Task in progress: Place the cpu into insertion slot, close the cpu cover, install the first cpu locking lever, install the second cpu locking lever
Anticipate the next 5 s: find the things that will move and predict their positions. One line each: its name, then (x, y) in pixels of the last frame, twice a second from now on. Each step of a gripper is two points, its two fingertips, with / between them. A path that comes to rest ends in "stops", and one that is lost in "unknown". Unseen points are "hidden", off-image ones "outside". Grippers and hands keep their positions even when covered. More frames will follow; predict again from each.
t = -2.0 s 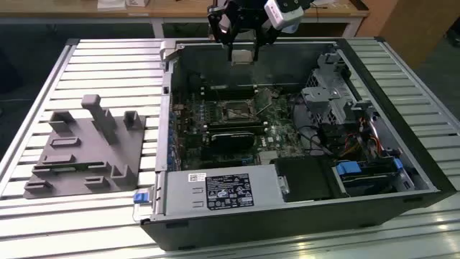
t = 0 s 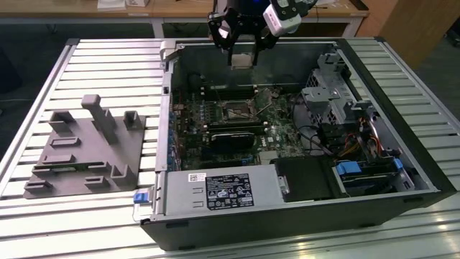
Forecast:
silver square cpu: (242, 61) (242, 63) (242, 64) (241, 66) (241, 67) (241, 68) (241, 70) (240, 72) (240, 75) (240, 78) (240, 80)
gripper: (252, 69)/(231, 69) (252, 71)/(231, 71) (251, 72)/(231, 72) (251, 73)/(231, 73) (251, 74)/(231, 74) (251, 75)/(231, 76) (251, 77)/(231, 77) (250, 79)/(231, 80) (250, 82)/(231, 82) (250, 84)/(230, 84) (249, 86)/(230, 87)

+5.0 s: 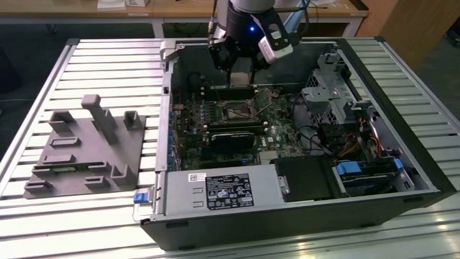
silver square cpu: (240, 80) (240, 83) (239, 85) (239, 87) (239, 89) (240, 91) (240, 92) (240, 94) (241, 95) stops
gripper: (249, 86)/(230, 87) (249, 89)/(230, 89) (249, 91)/(230, 92) (248, 93)/(230, 93) (248, 94)/(230, 95) (249, 95)/(231, 96) (250, 96)/(232, 97) (249, 98)/(232, 99) (250, 100)/(232, 101) (249, 102)/(232, 103) (250, 104)/(232, 104)

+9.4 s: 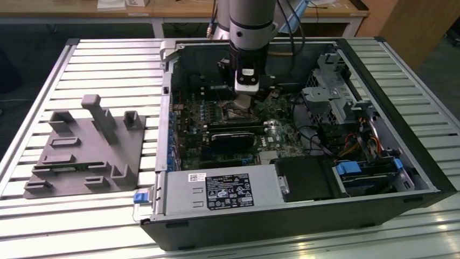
gripper: (252, 110)/(237, 102) (252, 111)/(238, 102) (252, 112)/(239, 103) (252, 113)/(240, 103) (252, 114)/(241, 103) (251, 114)/(241, 103) (251, 115)/(242, 103) (250, 116)/(243, 104) (249, 116)/(243, 104) stops

